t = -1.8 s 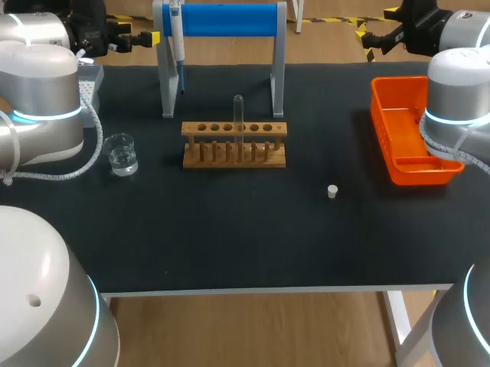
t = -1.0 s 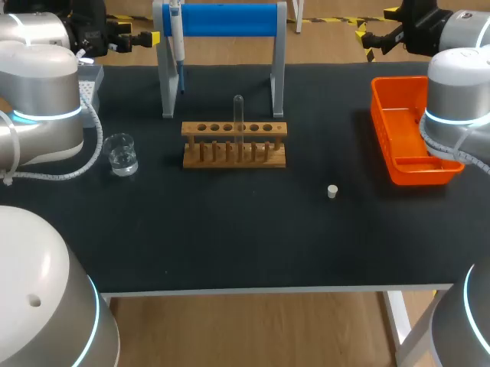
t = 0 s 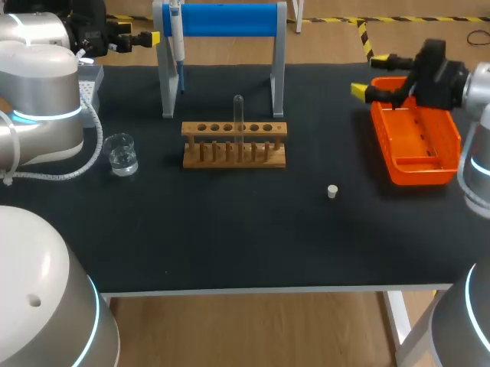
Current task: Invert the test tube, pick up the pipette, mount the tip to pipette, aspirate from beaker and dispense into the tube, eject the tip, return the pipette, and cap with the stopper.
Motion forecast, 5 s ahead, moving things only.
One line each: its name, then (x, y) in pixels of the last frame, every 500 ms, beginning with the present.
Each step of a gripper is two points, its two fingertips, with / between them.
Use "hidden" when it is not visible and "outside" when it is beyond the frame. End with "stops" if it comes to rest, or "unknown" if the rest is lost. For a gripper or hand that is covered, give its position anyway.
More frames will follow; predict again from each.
robot's left gripper: (132, 27)/(157, 34) (132, 27)/(157, 34) (132, 27)/(157, 34) (132, 27)/(157, 34) (147, 55)/(171, 73) (162, 105)/(184, 131) (165, 123)/(186, 149) stops
robot's right gripper: (350, 86)/(366, 63) (338, 128)/(348, 101) (326, 158)/(335, 125) (324, 159)/(333, 125) (324, 159)/(333, 125) (324, 159)/(333, 125) (324, 159)/(333, 125) (324, 158)/(332, 125) (309, 140)/(312, 108) (286, 126)/(283, 97) (265, 126)/(258, 99)

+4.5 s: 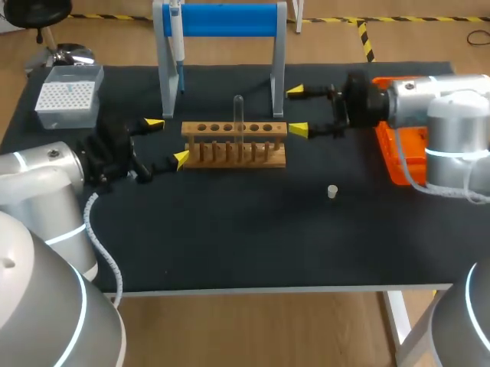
clear glass test tube: (239, 127) (239, 127) (239, 127) (239, 127) (239, 127) (239, 127) (239, 127) (239, 127) (239, 125) (240, 120) (240, 114)
robot's right gripper: (286, 126)/(283, 97) (265, 126)/(258, 99) (257, 127)/(249, 104) (248, 124)/(242, 104) (239, 125)/(235, 107) (232, 123)/(229, 106) (230, 122)/(227, 109) (229, 119)/(227, 110) (228, 116)/(227, 111) (229, 110)/(228, 104) (230, 104)/(229, 98)

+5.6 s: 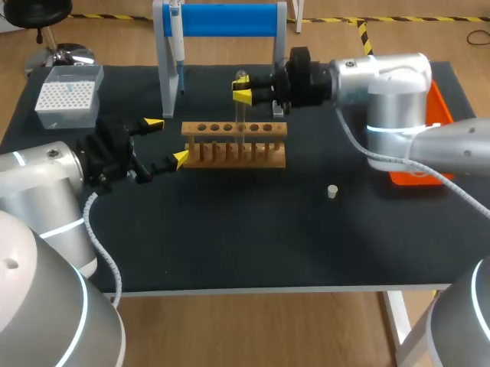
clear glass test tube: (240, 105) (254, 101) (263, 100) (265, 100) (268, 100) (268, 109) (272, 114) stops
robot's right gripper: (230, 94)/(229, 88) (237, 85)/(236, 79) (253, 85)/(252, 78) (253, 85)/(252, 79) (259, 72)/(258, 70) (255, 78)/(254, 81) (254, 87)/(253, 93) (254, 86)/(253, 93) (252, 88)/(252, 95) stops

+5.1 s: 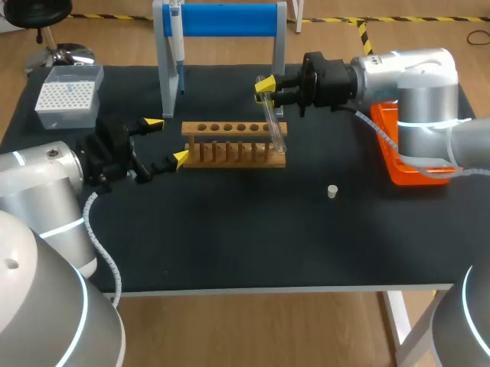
robot's left gripper: (165, 125)/(186, 151) (173, 116)/(192, 151) (172, 118)/(190, 157) (192, 116)/(205, 156) (221, 115)/(223, 148) (237, 110)/(237, 140) (262, 114)/(259, 145) (276, 119)/(272, 151) (289, 117)/(283, 149) (289, 114)/(285, 136) (285, 118)/(282, 136)

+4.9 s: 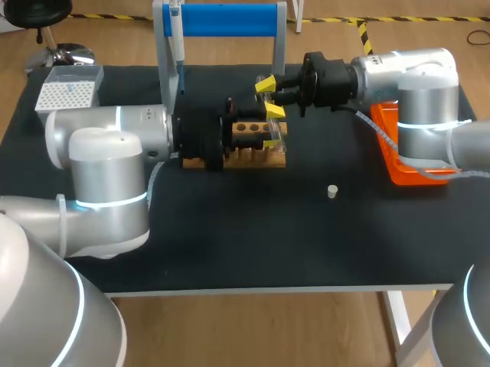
robot's right gripper: (253, 90)/(253, 97) (253, 90)/(253, 97) (253, 89)/(253, 96) (254, 78)/(252, 107) (261, 76)/(260, 105) (301, 83)/(299, 100) (307, 99)/(312, 98) (307, 117)/(316, 106) (298, 137)/(310, 116) (286, 146)/(298, 122) (273, 148)/(284, 124)

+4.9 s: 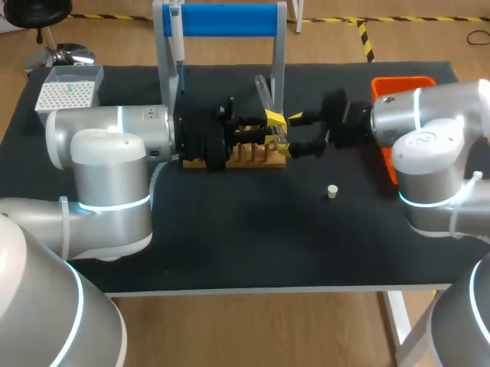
clear glass test tube: (271, 112) (271, 112) (271, 112) (271, 112) (267, 111) (260, 104) (254, 93) stops
robot's left gripper: (285, 124)/(284, 131) (285, 124)/(284, 131) (285, 124)/(284, 131) (285, 124)/(284, 131) (282, 121)/(281, 129) (272, 100)/(272, 110) (264, 79)/(265, 89) (268, 72)/(269, 80) stops

